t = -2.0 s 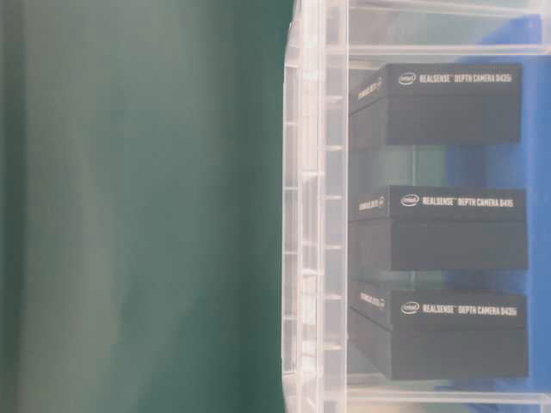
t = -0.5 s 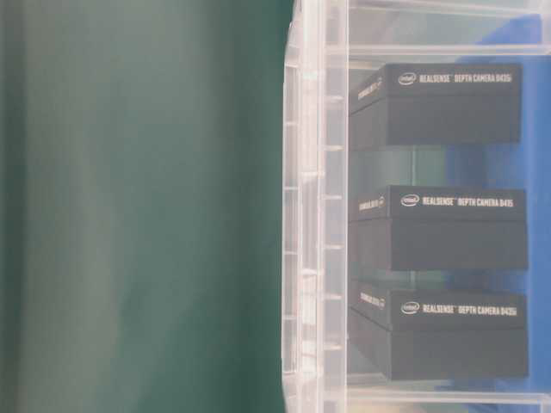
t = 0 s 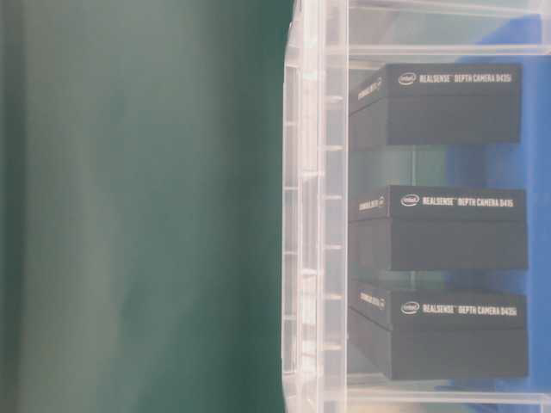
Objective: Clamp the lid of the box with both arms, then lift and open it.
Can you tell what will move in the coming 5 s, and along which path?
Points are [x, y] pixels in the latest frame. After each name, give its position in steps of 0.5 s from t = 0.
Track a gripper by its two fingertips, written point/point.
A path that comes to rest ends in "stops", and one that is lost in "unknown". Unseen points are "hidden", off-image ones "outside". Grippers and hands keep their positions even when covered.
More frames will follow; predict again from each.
clear plastic lid: [303, 211] [303, 211] [303, 211] [303, 211] [303, 211] [303, 211] [303, 211] [303, 211] [302, 211] [301, 213] [288, 215]

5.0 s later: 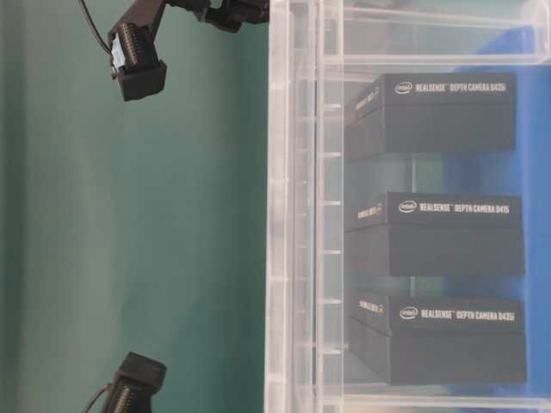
clear plastic lid: [288, 215] [262, 215] [240, 213] [230, 213] [217, 213] [198, 211] [176, 208] [157, 208] [221, 208] [356, 185] [512, 146]
right gripper: [325, 5]/[319, 14] [313, 1]/[308, 8] [288, 0]/[281, 2] outside outside outside outside outside outside outside outside

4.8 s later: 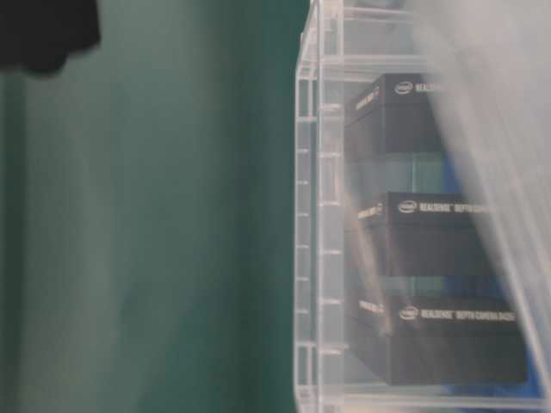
right gripper: outside outside outside outside outside outside outside outside outside [22, 22]/[35, 17] [71, 26]/[82, 22]

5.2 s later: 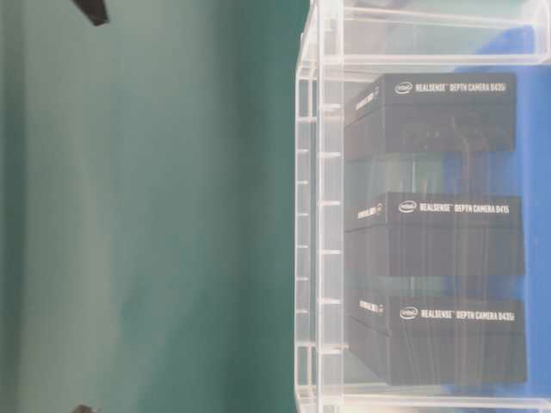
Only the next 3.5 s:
right gripper: [97, 25]/[108, 22] [153, 24]/[163, 21] [156, 23]/[167, 20] [153, 23]/[165, 20] [150, 23]/[163, 19] [147, 22]/[160, 18] stops

